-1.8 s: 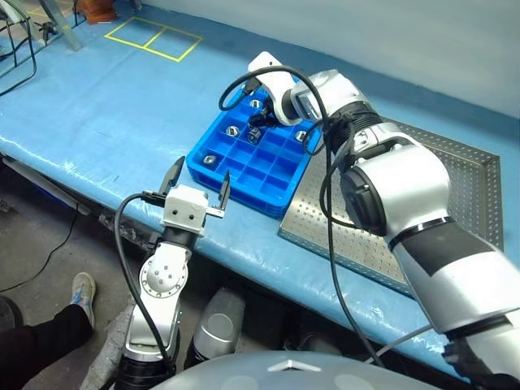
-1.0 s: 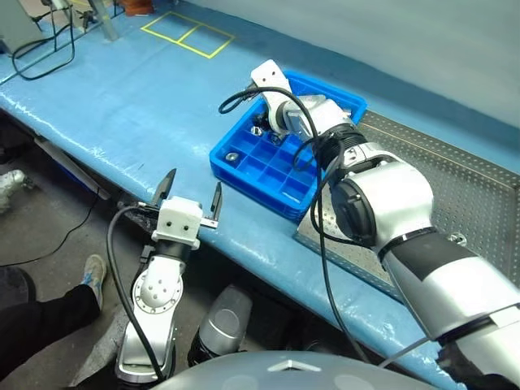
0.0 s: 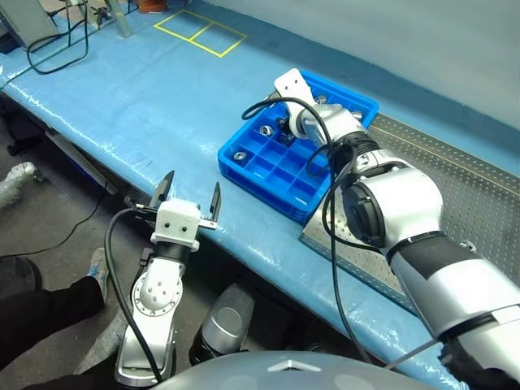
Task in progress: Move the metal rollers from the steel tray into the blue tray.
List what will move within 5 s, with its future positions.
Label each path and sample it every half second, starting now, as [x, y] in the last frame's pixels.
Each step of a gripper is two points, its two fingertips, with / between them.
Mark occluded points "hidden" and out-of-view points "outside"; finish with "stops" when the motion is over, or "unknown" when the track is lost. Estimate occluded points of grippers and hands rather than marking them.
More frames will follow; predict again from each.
metal roller: [287, 139] [287, 139] [285, 139] [272, 125] [252, 79] [246, 77] [240, 115] [239, 131] stops
metal roller: hidden hidden [284, 127] [274, 110] [264, 62] [264, 62] [257, 99] [253, 115] [253, 115] [254, 108] [252, 110]
metal roller: hidden hidden hidden hidden hidden [370, 202] [363, 199] [358, 197] stops
metal roller: [466, 249] [466, 249] [463, 246] [460, 243] hidden [356, 180] [349, 176] [344, 174] stops
left gripper: [173, 171]/[218, 182] [177, 170]/[221, 182] [180, 166]/[225, 179] [184, 157]/[227, 171] [186, 136]/[228, 152] [199, 114]/[240, 132] [218, 109]/[256, 127] [229, 110]/[264, 131] [233, 116]/[262, 135] [233, 125]/[249, 130] [222, 119]/[251, 131]
right gripper: [278, 124]/[296, 121] [279, 128]/[297, 122] [278, 129]/[295, 122] [267, 112]/[284, 104] [253, 56]/[268, 50] [254, 50]/[267, 46] [246, 91]/[260, 85] [240, 113]/[255, 102] [240, 116]/[254, 102] [241, 108]/[254, 94] [239, 110]/[253, 96]

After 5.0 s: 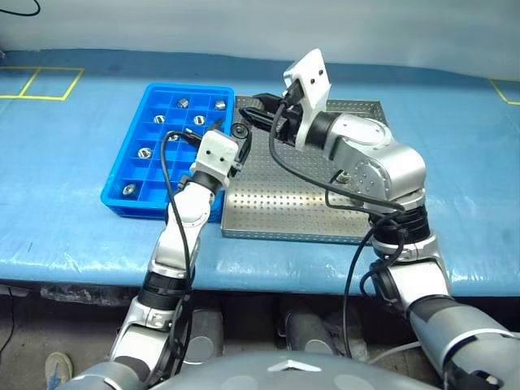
metal roller: [239, 131] [236, 129] [232, 127] [224, 132] hidden hidden hidden hidden [186, 164] [198, 161] [213, 157]
metal roller: [252, 110] [251, 105] [250, 100] [262, 72] [262, 67] [263, 68] [263, 72] [246, 89] [223, 107] [220, 124] [230, 133]
metal roller: [358, 197] hidden hidden [361, 197] [361, 197] [361, 197] [360, 197] hidden [386, 210] [397, 217] [411, 228]
metal roller: [344, 175] hidden hidden [344, 175] [344, 175] [344, 175] [344, 175] hidden [370, 186] [382, 192] [399, 201]
left gripper: [222, 119]/[251, 131] [222, 117]/[249, 126] [222, 116]/[246, 122] [215, 122]/[237, 128] [176, 129]/[193, 130] [155, 143]/[171, 141] [154, 157]/[171, 155] [142, 150]/[174, 146] [131, 151]/[176, 151] [125, 162]/[172, 163] [123, 163]/[170, 165]
right gripper: [239, 110]/[253, 96] [240, 103]/[254, 91] [241, 95]/[255, 87] [258, 63]/[269, 58] [258, 53]/[270, 50] [259, 51]/[271, 49] [259, 55]/[270, 54] [239, 80]/[252, 75] [214, 104]/[228, 98] [212, 124]/[227, 116] [223, 136]/[237, 126]

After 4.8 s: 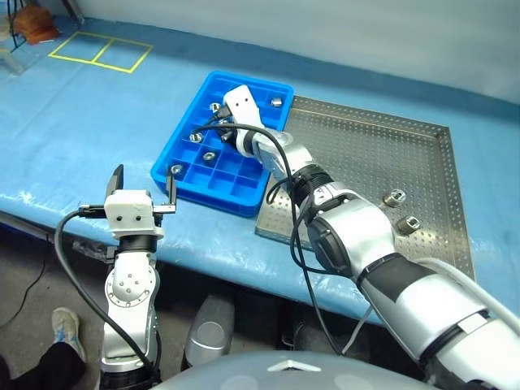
metal roller: [210, 158] [219, 156] [226, 155] [220, 156] [192, 163] [158, 173] [158, 173] [160, 172] [175, 168] [209, 158] [234, 154]
metal roller: [226, 132] [237, 135] [247, 138] [247, 145] [216, 150] [181, 158] [181, 158] [183, 157] [199, 154] [227, 149] hidden
metal roller: [408, 225] [417, 232] [424, 237] [418, 232] [392, 212] [354, 195] [354, 195] [339, 181] [266, 135] [228, 156] [238, 168]
metal roller: [395, 198] [404, 204] [412, 209] [410, 208] hidden [339, 172] [339, 172] [339, 172] hidden [392, 197] [420, 214]
left gripper: [122, 164]/[169, 166] [125, 161]/[172, 163] [128, 158]/[175, 161] [142, 147]/[188, 154] [188, 129]/[229, 143] [225, 123]/[262, 140] [216, 134]/[253, 149] [203, 138]/[241, 152] [149, 155]/[194, 161] [121, 178]/[168, 178] [119, 175]/[166, 176]
right gripper: [219, 134]/[233, 125] [231, 138]/[244, 127] [240, 141]/[254, 130] [247, 134]/[270, 127] [288, 111]/[312, 100] [319, 140]/[341, 133] [338, 176]/[360, 169] [326, 182]/[346, 172] [251, 138]/[276, 126] [216, 163]/[236, 148] [227, 174]/[245, 159]

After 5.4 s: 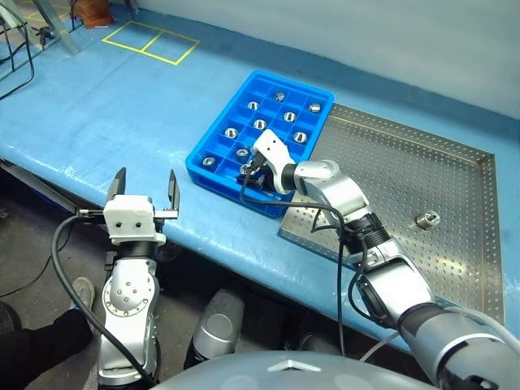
metal roller: [242, 154] [206, 162] [162, 172] [156, 175] stops
metal roller: [248, 171] hidden hidden [177, 197] stops
metal roller: [428, 220] [396, 200] [356, 175] [355, 170] [349, 164] [348, 158] [351, 160] [344, 159] [333, 165] [323, 160] hidden
left gripper: [124, 167]/[172, 169] [164, 159]/[206, 169] [211, 151]/[246, 171] [213, 155]/[246, 175] [211, 157]/[243, 176] [207, 160]/[240, 179] [212, 163]/[245, 181] [217, 171]/[249, 191] [222, 173]/[253, 194] stops
right gripper: [237, 179]/[254, 163] [288, 178]/[307, 164] [351, 176]/[370, 167] [344, 169]/[365, 164] [339, 166]/[359, 157] [330, 152]/[352, 142] [340, 154]/[362, 155] [336, 161]/[357, 157] [313, 155]/[340, 149] [308, 121]/[332, 120] [328, 142]/[354, 142]

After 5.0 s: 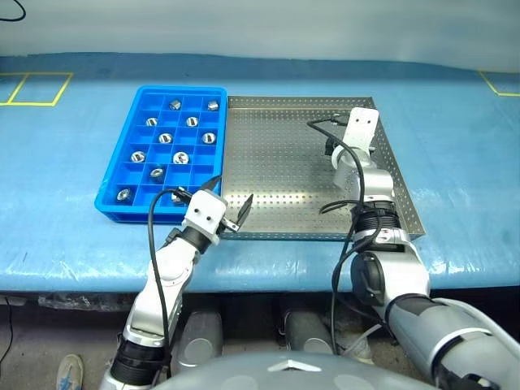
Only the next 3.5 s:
metal roller: [158, 174] [158, 174] [166, 171] [197, 161] [211, 158] [197, 161] [147, 178] [147, 178]
metal roller: [180, 158] [180, 158] [189, 156] [221, 149] [236, 148] [223, 146] [172, 158] [172, 158]
metal roller: [179, 197] [179, 197] [186, 193] [213, 186] [226, 184] [213, 185] [170, 199] [170, 199]
metal roller: hidden hidden [278, 115] [246, 145] [253, 167] [241, 169] hidden hidden
left gripper: [221, 175]/[253, 193] [223, 179]/[255, 197] [175, 166]/[215, 175] [155, 184]/[197, 189] [155, 175]/[197, 182] [197, 140]/[234, 160] [232, 141]/[260, 165] [232, 158]/[259, 181]
right gripper: [328, 142]/[354, 142] [335, 153]/[353, 154] [258, 108]/[284, 101] [232, 151]/[253, 135] [236, 171]/[258, 157] [286, 160]/[306, 147] [298, 173]/[323, 158] [293, 169]/[323, 151]

